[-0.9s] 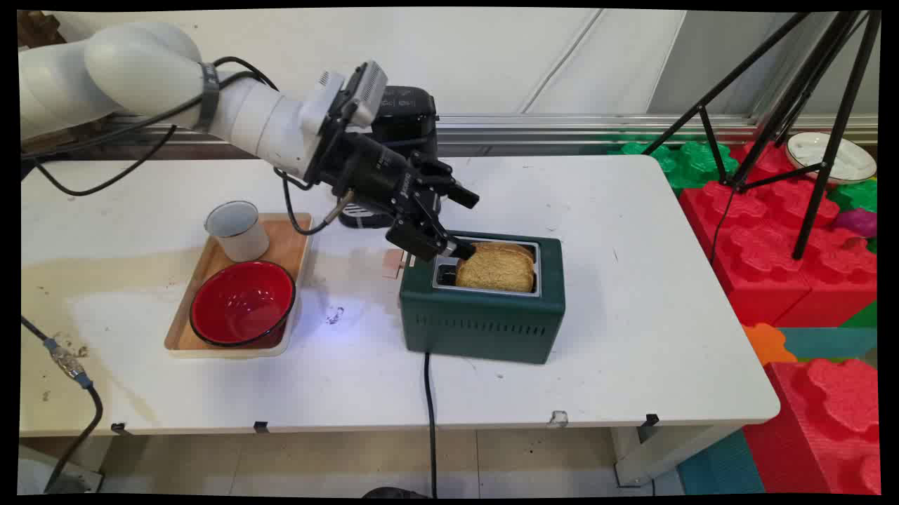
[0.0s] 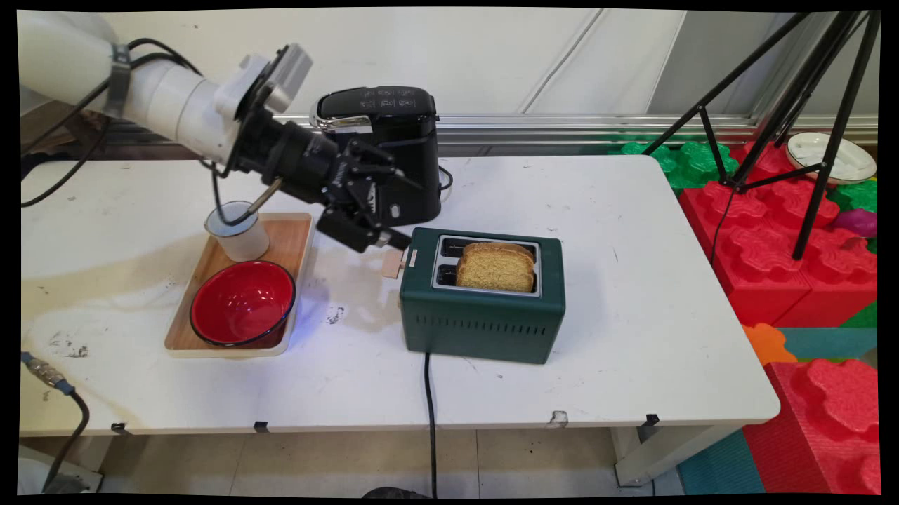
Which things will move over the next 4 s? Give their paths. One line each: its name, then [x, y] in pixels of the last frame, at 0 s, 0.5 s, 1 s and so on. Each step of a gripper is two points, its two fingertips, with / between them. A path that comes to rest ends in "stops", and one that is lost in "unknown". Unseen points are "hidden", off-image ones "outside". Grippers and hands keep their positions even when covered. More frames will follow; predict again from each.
beige toaster lever: [392, 262] [392, 262] [392, 262] [392, 262] [392, 262] [392, 263] [392, 269] [392, 277] [392, 281]
black robot gripper: [409, 244]/[419, 188] [396, 250]/[404, 208] [384, 256]/[390, 227] [381, 250]/[384, 243] [386, 253]/[388, 248] [393, 255]/[396, 249] [398, 263]/[401, 257] [395, 272]/[398, 266] [392, 277]/[395, 271]

